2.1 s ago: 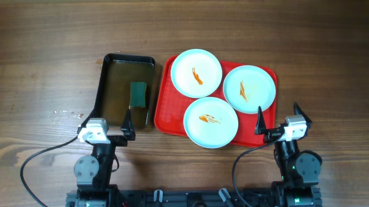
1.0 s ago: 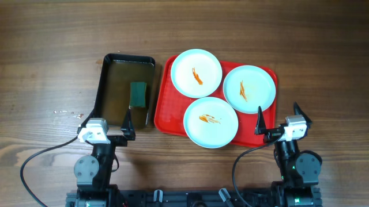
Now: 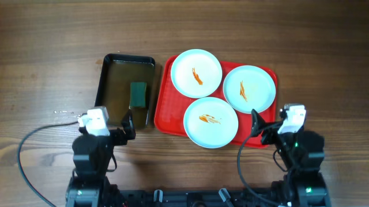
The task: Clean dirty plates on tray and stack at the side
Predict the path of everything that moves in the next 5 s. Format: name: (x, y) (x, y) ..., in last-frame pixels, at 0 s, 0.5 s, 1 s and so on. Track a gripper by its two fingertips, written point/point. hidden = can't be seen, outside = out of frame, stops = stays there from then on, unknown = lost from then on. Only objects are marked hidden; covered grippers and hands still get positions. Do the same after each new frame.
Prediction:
green and yellow sponge: (138, 95) (138, 95) (138, 95) (137, 96) (135, 98) (134, 99) (134, 99) (135, 97) (136, 95) (144, 97) (159, 97)
robot's left gripper: (100, 114)/(129, 111) (105, 102)/(134, 98) (116, 80)/(138, 76) (138, 95)/(149, 94) (129, 97)/(140, 96) (124, 98)/(136, 96) (127, 101)/(136, 99) (132, 100)/(132, 100) (134, 97)/(134, 97) (135, 99)/(135, 99) (156, 97)/(156, 97)
robot's right gripper: (253, 110)/(282, 109) (246, 105)/(272, 107) (242, 106)/(267, 109) (242, 106)/(267, 109) (242, 106)/(267, 109) (242, 106)/(267, 109) (242, 106)/(267, 109) (242, 106)/(267, 109) (239, 113)/(253, 116) (232, 120)/(238, 121) (230, 121)/(231, 121)

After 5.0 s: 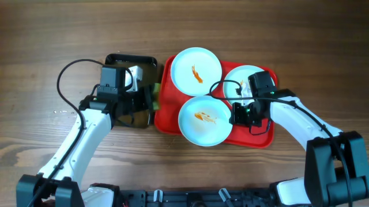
light blue plate: (205, 121) (205, 121) (203, 122) (202, 122) (200, 121) (200, 121) (201, 121) (207, 113) (215, 103) (223, 92) (230, 80)
green and yellow sponge: (155, 97) (202, 105) (205, 114) (176, 107) (140, 97) (138, 99) stops
robot's left gripper: (153, 98)/(153, 98) (210, 107)/(210, 107) (210, 119)/(210, 119) (182, 110)/(182, 110) (135, 98)/(135, 98) (127, 104)/(144, 103) (136, 100)/(136, 100) (136, 108)/(136, 108) (130, 99)/(146, 98) (130, 99)/(146, 97) (138, 99)/(138, 99)
robot's right gripper: (231, 121)/(231, 121) (230, 121)/(231, 121) (229, 122)/(230, 122) (226, 121)/(233, 123) (224, 120)/(230, 121) (222, 121)/(226, 122) (221, 121)/(226, 122) (220, 124)/(221, 124) (236, 105)/(236, 105) (240, 88)/(240, 88) (246, 74)/(246, 74)

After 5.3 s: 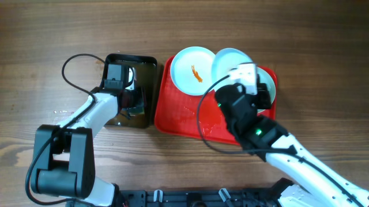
light blue plate: (234, 72) (285, 78) (303, 95) stops
light blue plate: (196, 71) (196, 71) (196, 71) (196, 71) (196, 71) (196, 71) (192, 73) (183, 78) (178, 81) (183, 82) (183, 82)
light blue plate: (250, 89) (250, 89) (250, 89) (250, 89) (250, 89) (250, 89) (246, 90) (238, 92) (234, 93) (239, 94) (239, 94)
green and yellow sponge: (137, 102) (137, 102) (137, 102) (135, 103) (127, 104) (118, 106) (117, 105) (118, 104) (130, 103) (138, 101) (152, 73)
black water tub: (127, 91) (127, 91) (127, 91) (127, 91) (119, 92) (108, 94) (108, 94) (108, 94) (115, 95) (123, 98) (123, 98)
red tray: (216, 102) (216, 102) (216, 102) (216, 102) (216, 102) (216, 102) (213, 103) (206, 106) (203, 108) (208, 109) (208, 109)
robot's left gripper: (131, 99)/(145, 98) (131, 100)/(145, 98) (130, 101)/(145, 99) (137, 102)/(137, 102) (116, 106)/(116, 106) (115, 106)/(116, 106) (115, 107)/(116, 106) (116, 106)/(116, 106) (135, 100)/(135, 100) (138, 97)/(138, 97) (154, 70)/(154, 70)
robot's right gripper: (256, 76)/(257, 76) (310, 92)/(310, 92) (325, 101)/(332, 110) (225, 98)/(226, 98) (174, 109)/(174, 109) (164, 113)/(164, 113) (155, 125)/(155, 125) (144, 140)/(147, 140) (191, 109)/(195, 108) (201, 101)/(209, 101) (201, 96)/(209, 98)

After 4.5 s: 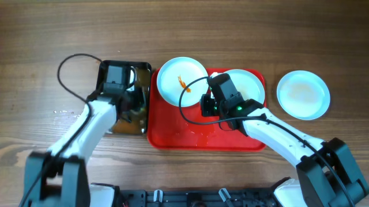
light blue plate: (183, 82) (183, 82) (181, 89) (180, 97) (180, 98) stops
green and yellow sponge: (138, 101) (152, 73) (170, 83) (188, 93) (186, 95) (178, 95) (171, 95) (149, 99) (139, 104) (138, 108) (138, 107)
robot's left gripper: (138, 97)/(138, 97) (154, 70)/(154, 70) (188, 76)/(189, 76) (191, 93)/(191, 93) (193, 97)/(193, 97) (195, 102)/(195, 102) (171, 95)/(171, 95) (143, 87)/(143, 87) (129, 106)/(142, 105) (135, 117)/(140, 116) (130, 99)/(145, 98)
robot's right gripper: (201, 101)/(209, 101) (201, 96)/(209, 98) (202, 98)/(203, 98) (203, 105)/(204, 105) stops

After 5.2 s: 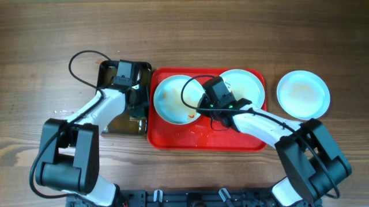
light blue plate: (179, 99) (179, 99) (182, 98) (186, 97) (192, 84) (203, 71) (247, 74) (282, 86) (303, 94) stops
light blue plate: (239, 94) (239, 94) (239, 94) (239, 94) (239, 94) (239, 94) (239, 94) (239, 94) (239, 94) (225, 97) (205, 102)
robot's left gripper: (134, 99)/(145, 98) (132, 112)/(147, 110) (130, 114)/(145, 112) (126, 112)/(144, 109) (126, 110)/(144, 107) (126, 109)/(144, 106) (126, 110)/(144, 107) (126, 110)/(144, 107) (126, 110)/(144, 107) (126, 110)/(144, 107) (136, 105)/(136, 105)
robot's right gripper: (203, 106)/(204, 107) (200, 105)/(204, 107) (200, 106)/(204, 108) (207, 106)/(207, 106) (215, 78)/(215, 78) (215, 66)/(215, 66) (274, 83)/(274, 83) (322, 106)/(326, 114) (253, 108)/(264, 114) (251, 107)/(252, 108) (229, 109)/(229, 109)

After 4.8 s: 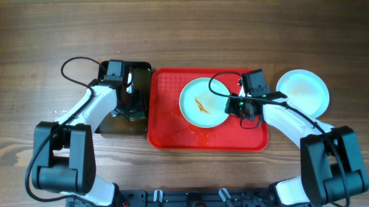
light blue plate: (205, 102) (205, 102) (205, 102) (205, 102) (205, 102) (205, 102) (205, 102) (205, 102) (205, 102) (205, 102) (198, 106)
green and yellow sponge: (137, 107) (136, 104) (135, 102) (134, 100) (135, 99) (136, 95) (136, 92) (133, 81) (128, 68) (124, 55) (142, 74)
robot's left gripper: (125, 109)/(144, 105) (131, 98)/(140, 97) (137, 111)/(137, 111) (125, 93)/(141, 90) (132, 93)/(139, 92) (133, 98)/(142, 96) (132, 92)/(144, 90) (138, 93)/(138, 93) (132, 85)/(132, 85) (123, 55)/(123, 55) (130, 75)/(130, 75)

